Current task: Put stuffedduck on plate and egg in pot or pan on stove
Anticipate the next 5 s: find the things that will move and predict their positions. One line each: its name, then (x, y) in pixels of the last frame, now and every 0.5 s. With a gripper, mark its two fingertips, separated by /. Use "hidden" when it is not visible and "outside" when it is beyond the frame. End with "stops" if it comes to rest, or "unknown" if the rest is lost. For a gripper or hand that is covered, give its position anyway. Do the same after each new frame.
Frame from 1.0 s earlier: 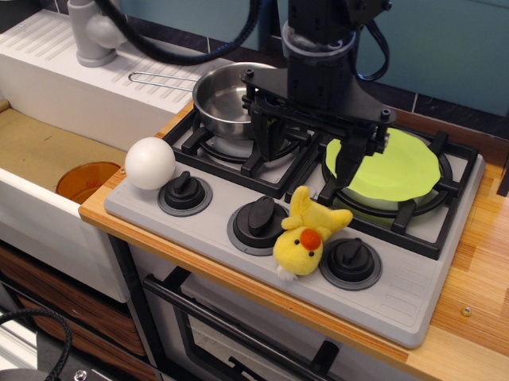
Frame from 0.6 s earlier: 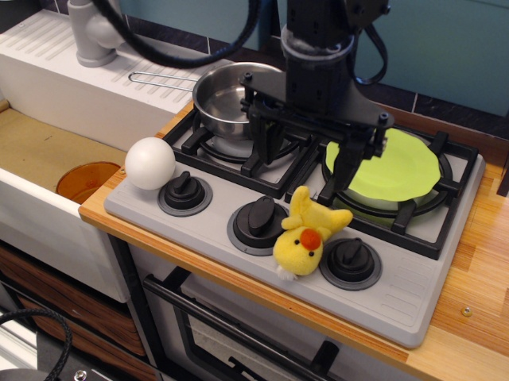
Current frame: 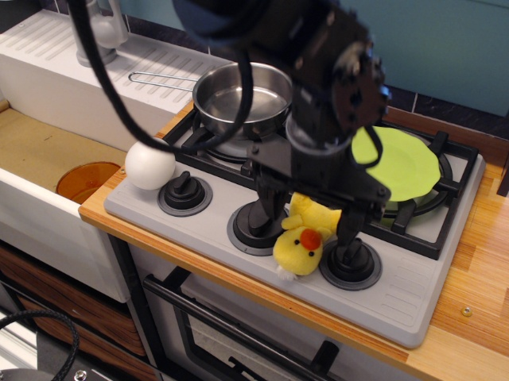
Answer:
yellow stuffed duck: (308, 233) (308, 234) (308, 235) (324, 199) (351, 131) (367, 130) (375, 141) stops
black robot gripper: (273, 218)/(344, 245) (273, 236)/(337, 257) (287, 236)/(328, 248) (303, 199)/(347, 216) (329, 131)/(374, 148) (340, 127)/(393, 147) (338, 133)/(406, 157) (261, 73)/(322, 97) (231, 40)/(286, 63) (141, 24)/(195, 51) (99, 36)/(153, 67)

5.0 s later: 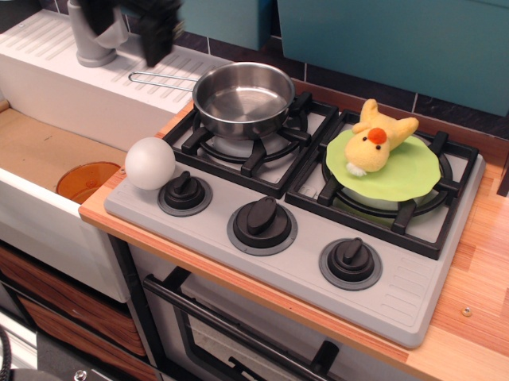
white egg: (150, 164) (150, 164) (150, 164) (150, 164) (146, 162) (146, 157) (154, 139) (137, 79) (154, 9) (220, 19) (254, 104)
black robot gripper: (99, 36)/(153, 67) (97, 87)/(151, 117) (111, 121)/(165, 148) (119, 145)/(171, 170) (110, 175)/(161, 196) (112, 173)/(159, 194) (121, 163)/(165, 182) (101, 98)/(150, 120) (121, 22)/(173, 43) (180, 16)/(229, 37) (185, 21)/(240, 44)

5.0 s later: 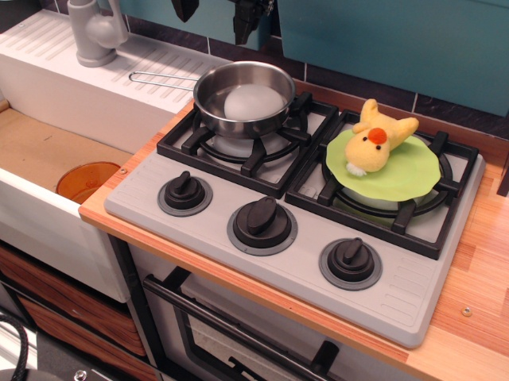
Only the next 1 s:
white egg: (254, 104) (237, 100) (231, 98)
black robot gripper: (185, 21)/(240, 44) (195, 34)/(252, 58) (221, 62)/(288, 84)

